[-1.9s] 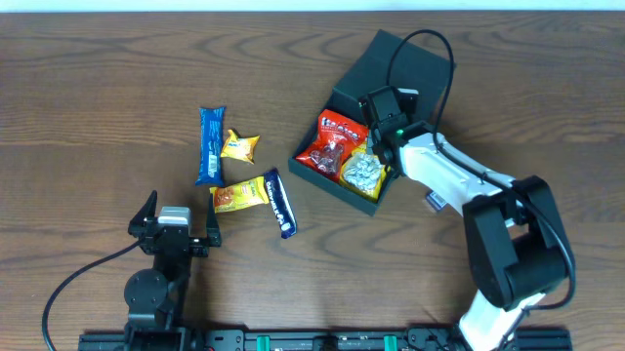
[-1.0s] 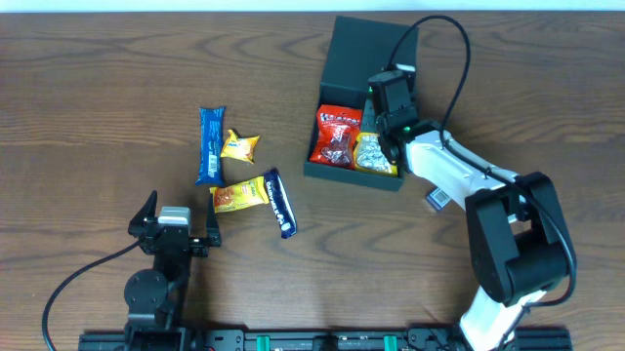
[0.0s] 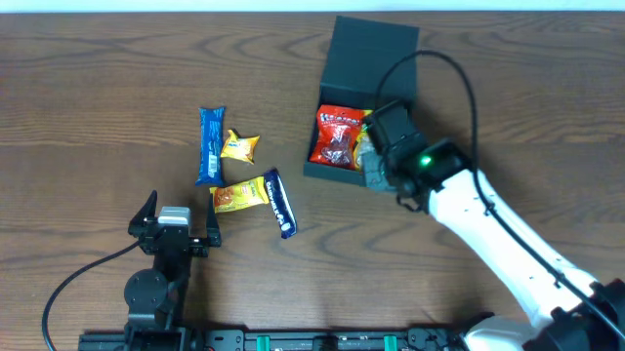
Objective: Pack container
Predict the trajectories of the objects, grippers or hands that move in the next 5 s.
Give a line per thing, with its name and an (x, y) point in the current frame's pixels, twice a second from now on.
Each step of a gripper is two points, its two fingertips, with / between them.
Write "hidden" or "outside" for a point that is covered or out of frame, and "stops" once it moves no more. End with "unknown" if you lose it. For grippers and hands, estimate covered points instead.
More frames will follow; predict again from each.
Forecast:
robot's right gripper: (380, 167)/(380, 167) (345, 193)/(345, 193) (301, 213)/(305, 211) (271, 209)/(293, 196) (276, 185)/(302, 173) (272, 198)/(297, 187) (268, 208)/(290, 197) (272, 207)/(291, 198) (272, 206)/(289, 198) (276, 203)/(282, 200) (275, 199)/(279, 198)

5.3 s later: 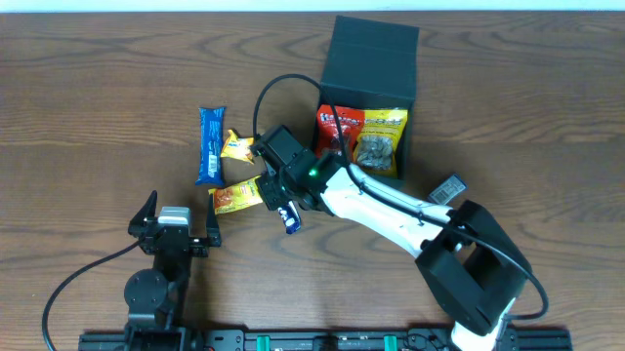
dark blue Dairy Milk bar: (281, 200) (280, 200) (279, 200) (280, 198) (276, 188) hidden hidden hidden (355, 111) (373, 123) (377, 119)
robot's right gripper: (266, 187)/(269, 185) (268, 200)/(287, 187) (271, 205)/(287, 193) (279, 197)/(283, 193) (275, 189)/(277, 187) (277, 165)/(278, 164) (306, 137)/(307, 136) (323, 111)/(324, 110) (350, 117)/(350, 116) (373, 128)/(374, 127) (370, 114)/(370, 113)

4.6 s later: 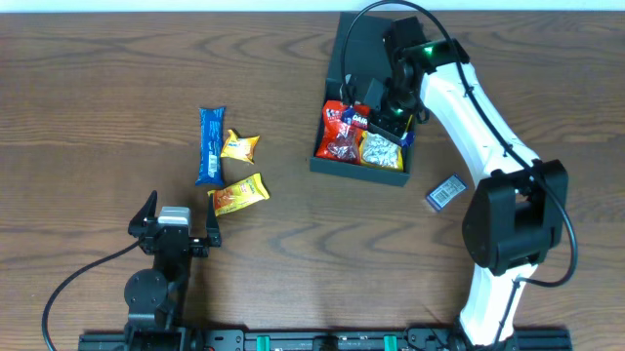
dark blue Dairy Milk bar: (378, 126) (377, 117) (376, 111) (378, 118) stops
robot's right gripper: (371, 129)/(372, 128) (372, 112)/(373, 111) (371, 118)/(371, 117) (377, 120)/(377, 119) (373, 129)/(373, 128) (375, 131)/(375, 125) (365, 127)/(369, 98) (347, 88)/(376, 59) (388, 74)/(433, 82) (435, 63)/(487, 93) (435, 140)/(482, 174)

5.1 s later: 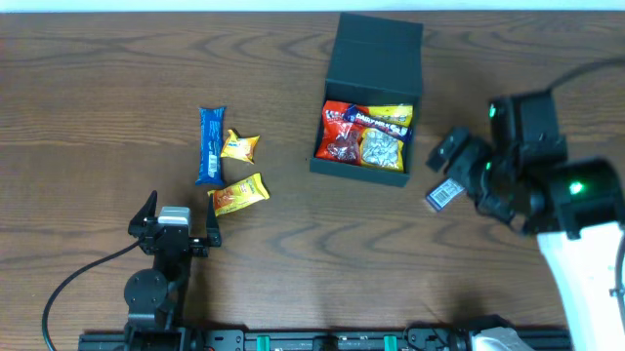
robot's right gripper: (434, 153)/(478, 190) (440, 171)/(453, 220) (445, 178)/(460, 216) (444, 170)/(465, 205) (433, 173)/(455, 204) (432, 177)/(454, 204) (436, 178)/(458, 203) (439, 180)/(460, 204) (439, 192)/(460, 215) (440, 190)/(452, 204) (422, 180)/(432, 191)

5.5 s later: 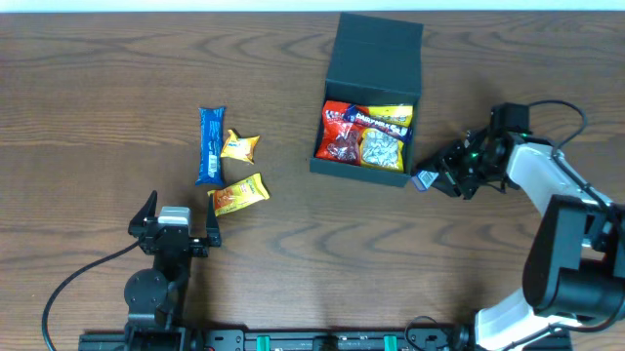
small blue barcode packet: (430, 175) (419, 162) (410, 144) (398, 134) (387, 145) (387, 144) (398, 148) (400, 149) (401, 148) (397, 153) (396, 155)
robot's right gripper: (419, 166)/(428, 180) (412, 160)/(418, 168) (407, 145)/(410, 149) (381, 130)/(383, 133) (385, 142)/(392, 149) (377, 144)/(388, 150) (392, 148)/(406, 154) (392, 149)/(406, 154) (394, 147)/(408, 151) (388, 156)/(402, 160) (381, 156)/(408, 162)

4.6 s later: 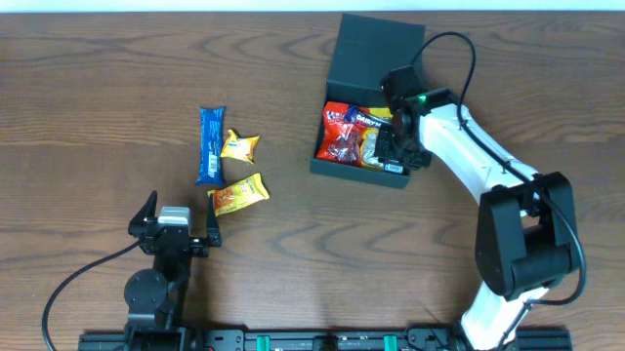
black box with open lid: (369, 100) (371, 101) (372, 101) (372, 101) (372, 101) (372, 101) (372, 101) (372, 101) (370, 103) (360, 109) (349, 116)
red candy bag: (342, 134) (344, 134) (346, 135) (346, 135) (346, 135) (346, 135) (346, 135) (346, 135) (344, 136) (334, 144) (324, 152)
yellow candy bag: (385, 139) (387, 140) (389, 140) (389, 140) (389, 140) (389, 140) (389, 140) (389, 140) (387, 142) (377, 147) (368, 153)
robot's right gripper: (388, 158)/(402, 162) (381, 156)/(408, 162) (392, 145)/(392, 145) (387, 147)/(387, 147) (387, 156)/(387, 156) (387, 156)/(387, 156) (370, 136)/(370, 136) (348, 139)/(348, 139) (338, 139)/(338, 139) (325, 155)/(325, 155) (301, 171)/(301, 171)

